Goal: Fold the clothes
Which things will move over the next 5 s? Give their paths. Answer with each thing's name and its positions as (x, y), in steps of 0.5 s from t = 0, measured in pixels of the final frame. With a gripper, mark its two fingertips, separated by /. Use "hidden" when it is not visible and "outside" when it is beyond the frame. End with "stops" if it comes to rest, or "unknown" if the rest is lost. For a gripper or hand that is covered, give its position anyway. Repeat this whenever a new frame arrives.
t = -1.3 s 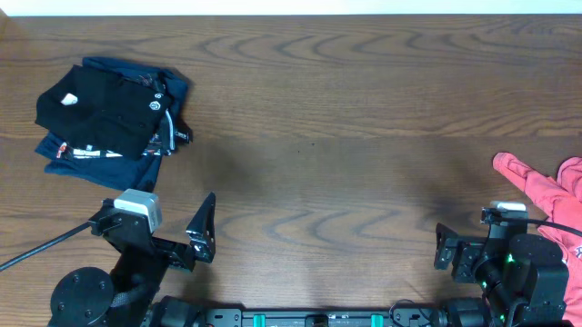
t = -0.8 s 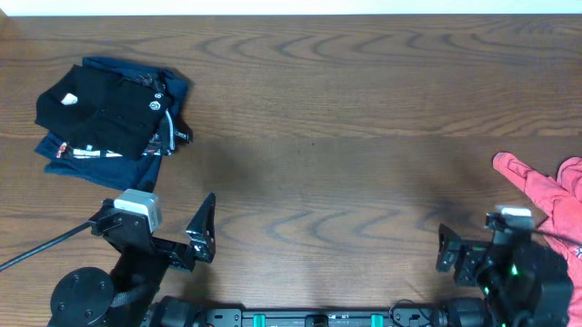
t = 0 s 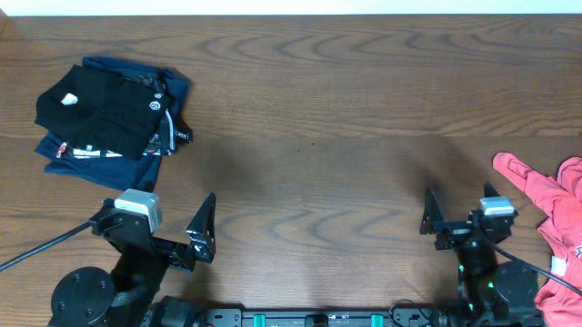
robot's left gripper: (156, 178)/(214, 192) (156, 178)/(214, 192) (156, 178)/(214, 192) (156, 178)/(214, 192) (151, 188)/(210, 199) (150, 204)/(202, 203) (156, 183)/(205, 182) stops
robot's right gripper: (429, 186)/(482, 183) (419, 184)/(470, 179) stops

